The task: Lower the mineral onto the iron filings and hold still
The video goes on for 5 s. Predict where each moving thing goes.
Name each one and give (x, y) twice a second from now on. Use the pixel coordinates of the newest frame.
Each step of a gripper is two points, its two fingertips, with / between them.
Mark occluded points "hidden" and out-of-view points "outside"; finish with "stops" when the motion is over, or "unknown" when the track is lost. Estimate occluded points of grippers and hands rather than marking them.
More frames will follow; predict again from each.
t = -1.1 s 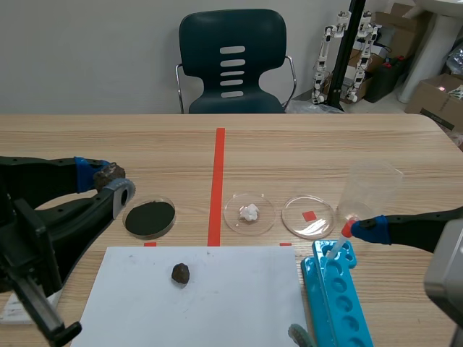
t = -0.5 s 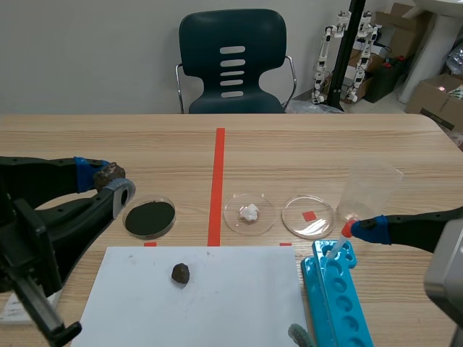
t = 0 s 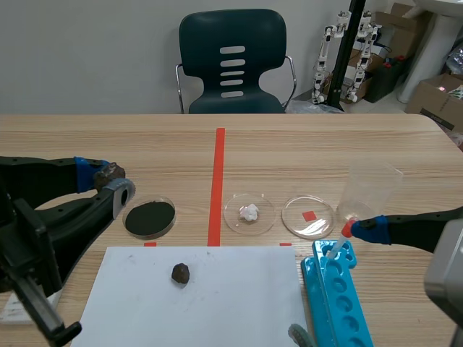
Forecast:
dark brown mineral: (110, 178) hidden hidden hidden hidden hidden hidden hidden (125, 157) (116, 200) (116, 218)
robot's left gripper: (111, 175)/(121, 183) (105, 216)/(114, 222) (119, 211)/(128, 212) (150, 203)/(158, 203) (150, 216)/(157, 215) (147, 217)/(155, 217) (147, 217)/(155, 217) (143, 180)/(150, 180) (128, 134)/(137, 136) (118, 218)/(128, 227) (118, 215)/(128, 223)

